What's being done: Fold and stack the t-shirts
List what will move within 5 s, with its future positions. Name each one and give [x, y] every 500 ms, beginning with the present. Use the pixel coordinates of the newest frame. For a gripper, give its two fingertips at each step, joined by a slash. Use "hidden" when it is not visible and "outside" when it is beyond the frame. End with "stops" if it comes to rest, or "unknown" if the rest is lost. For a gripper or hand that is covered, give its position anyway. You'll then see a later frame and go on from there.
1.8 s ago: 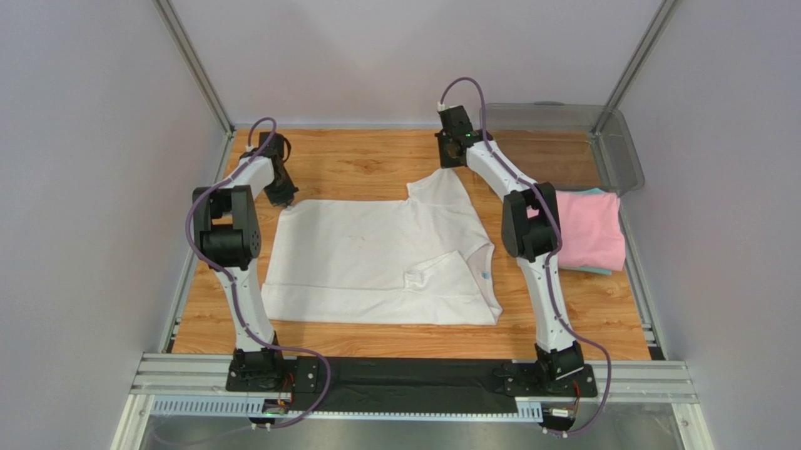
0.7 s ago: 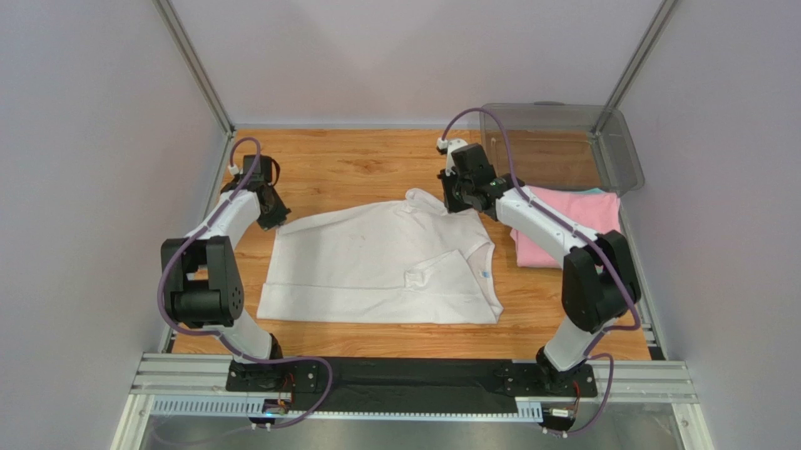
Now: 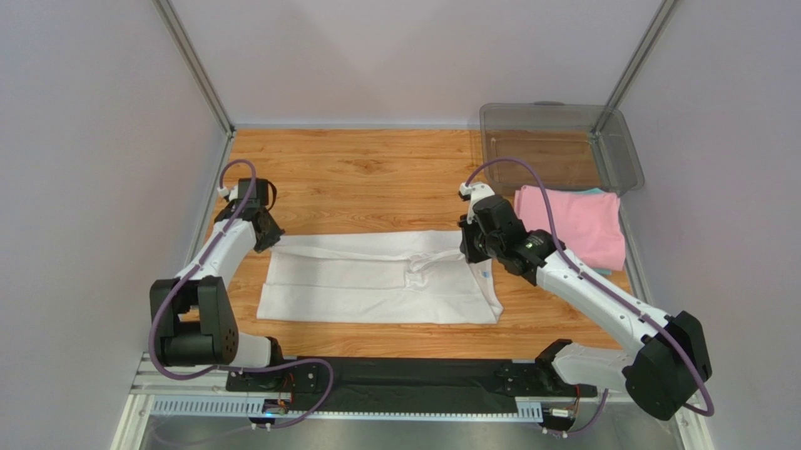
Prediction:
white t-shirt: [380, 278] [380, 280] [380, 281] [380, 281] [380, 276] [381, 262] [381, 251] [392, 245] stops
robot's left gripper: [271, 243]/[271, 243] [268, 247]/[268, 247] [245, 264]/[274, 243] [294, 253]/[325, 238] [305, 275]/[334, 260] [321, 278]/[350, 265] [348, 295]/[376, 284] [393, 298]/[422, 292] [384, 298]/[416, 297] [339, 327]/[371, 325] [343, 337]/[358, 334]
robot's right gripper: [462, 248]/[462, 248] [463, 268]/[463, 268] [450, 305]/[476, 294] [426, 296]/[458, 291] [424, 292]/[457, 294] [417, 232]/[447, 234] [399, 202]/[425, 196] [389, 193]/[412, 182] [402, 181]/[427, 169] [428, 199]/[465, 189] [450, 265]/[483, 264]

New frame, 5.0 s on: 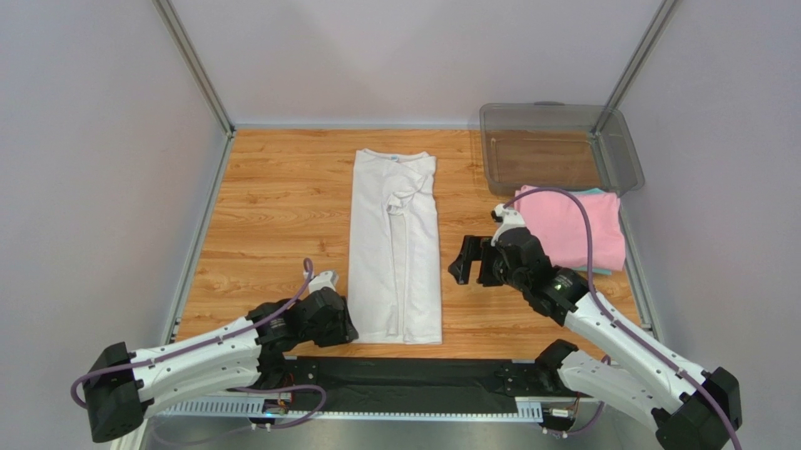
white t-shirt: [394, 248] [394, 248] [394, 249] [395, 255] [396, 255] [397, 241] [397, 230] [397, 225] stops
robot's left gripper: [345, 336]/[357, 335] [354, 335]/[354, 335] [355, 338]/[355, 338] [355, 348]/[355, 348] [358, 342]/[358, 342] [361, 304]/[361, 304] [359, 260]/[359, 260] [355, 237]/[355, 237] [357, 227]/[357, 227] [356, 224]/[367, 223] [342, 220]/[373, 215]
robot's right gripper: [450, 268]/[482, 267] [428, 332]/[458, 321] [431, 346]/[441, 342] [438, 356]/[438, 356] [440, 348]/[440, 348] [441, 295]/[441, 295] [440, 257]/[440, 257] [443, 237]/[443, 237] [441, 227]/[441, 227] [440, 227]/[442, 226] [430, 230]/[461, 228]

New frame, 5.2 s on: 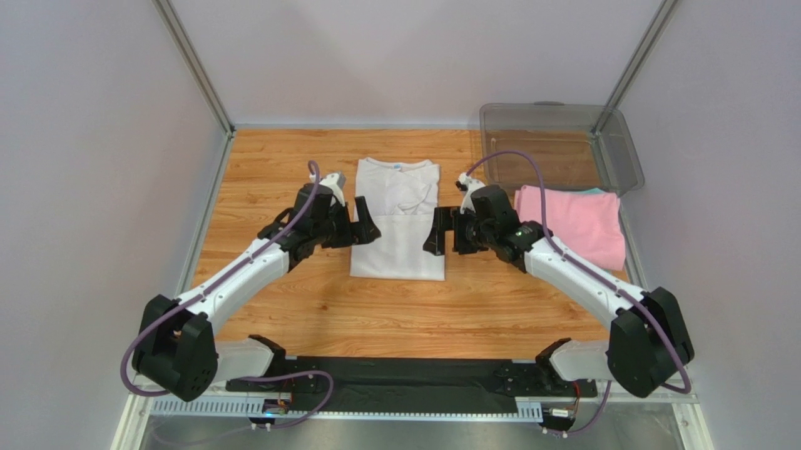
white t-shirt: [398, 221] [398, 221] [398, 231] [392, 250] [392, 250] [392, 250] [391, 251] [390, 263] [390, 289] stops
robot's left gripper: [350, 237]/[380, 233] [365, 270]/[392, 265] [363, 281]/[389, 277] [337, 298]/[365, 293] [330, 321]/[349, 315] [347, 312]/[352, 310] [349, 310]/[349, 310] [342, 307]/[342, 307] [325, 284]/[325, 284] [329, 266]/[329, 266] [339, 246]/[339, 246]
robot's right gripper: [425, 246]/[455, 243] [407, 277]/[434, 275] [408, 293]/[436, 289] [425, 303]/[456, 293] [439, 305]/[471, 298] [437, 314]/[455, 309] [435, 311]/[442, 309] [435, 320]/[435, 320] [429, 339]/[429, 339] [438, 307]/[438, 307] [443, 279]/[443, 279]

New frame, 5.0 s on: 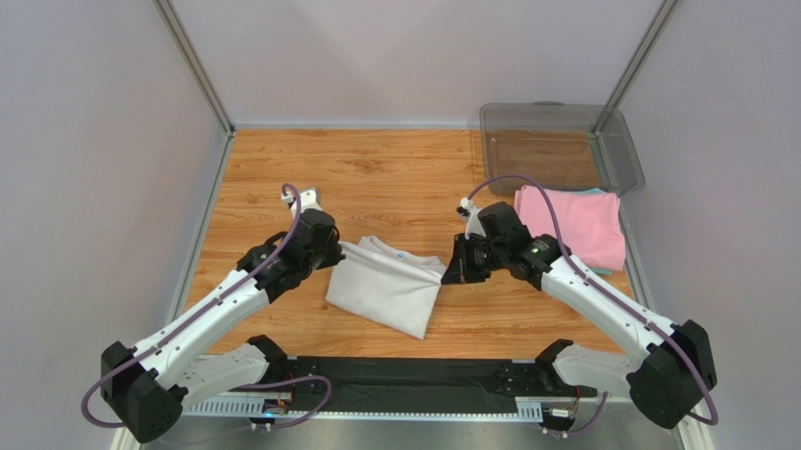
robot's left gripper: [339, 247]/[339, 247] [345, 242]/[345, 242] [338, 244]/[366, 238] [352, 248]/[382, 243] [351, 289]/[380, 283] [365, 296]/[391, 289] [352, 298]/[379, 291] [337, 277]/[369, 272] [344, 273]/[376, 269] [345, 269]/[376, 263] [319, 261]/[353, 253]
robot's right gripper: [442, 281]/[442, 281] [443, 270]/[443, 270] [439, 266]/[457, 268] [414, 264]/[441, 265] [404, 273]/[431, 276] [402, 263]/[429, 264] [429, 245]/[462, 240] [433, 271]/[465, 269] [423, 289]/[454, 287] [424, 289]/[441, 288] [429, 286]/[429, 286]

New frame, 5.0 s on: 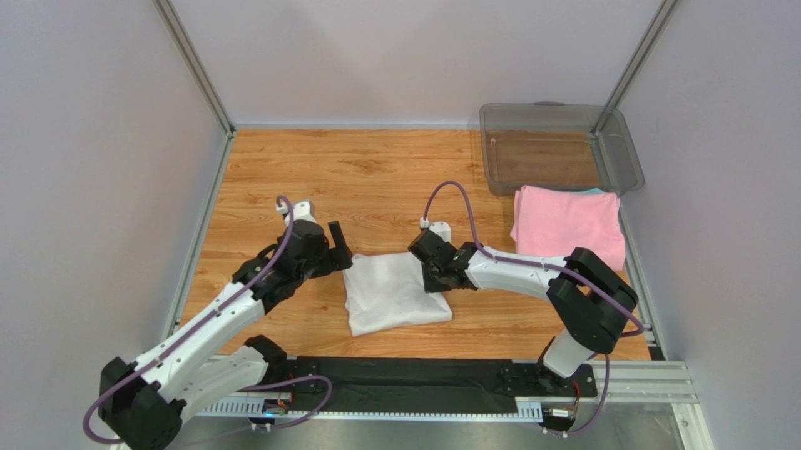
white t-shirt: [396, 292] [446, 268] [486, 236] [511, 219] [522, 212] [547, 212] [561, 218] [567, 221] stops
robot's left gripper: [317, 261]/[350, 253] [303, 282]/[335, 272] [301, 283]/[333, 272] [297, 283]/[329, 272] [295, 284]/[328, 273] stops
robot's right gripper: [432, 285]/[432, 285] [478, 249]/[478, 249] [513, 220]/[513, 220] [533, 203]/[533, 203] [545, 187]/[545, 187] [591, 197]/[591, 197] [612, 216]/[612, 216] [593, 208]/[631, 221] [569, 185]/[608, 199] [567, 194]/[601, 208] [563, 194]/[596, 208]

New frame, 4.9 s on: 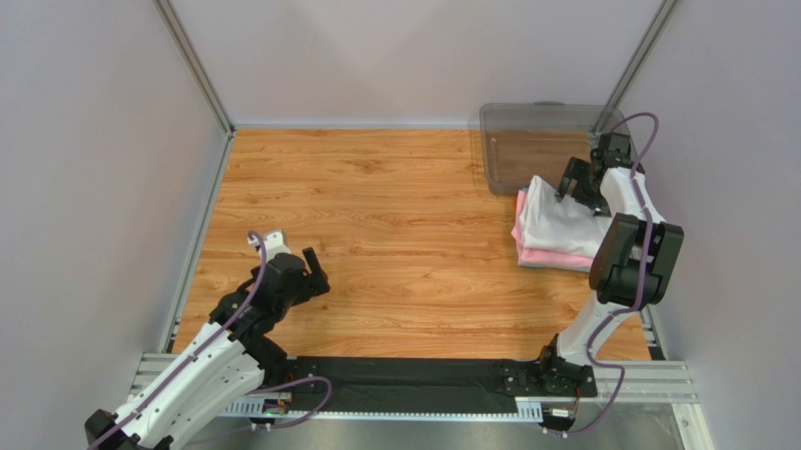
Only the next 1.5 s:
robot's left gripper: [291, 287]/[325, 275] [290, 280]/[323, 267] [278, 278]/[310, 263] [281, 281]/[311, 266]
robot's right gripper: [562, 200]/[595, 213] [555, 177]/[592, 192] [513, 235]/[543, 243] [512, 237]/[542, 243]

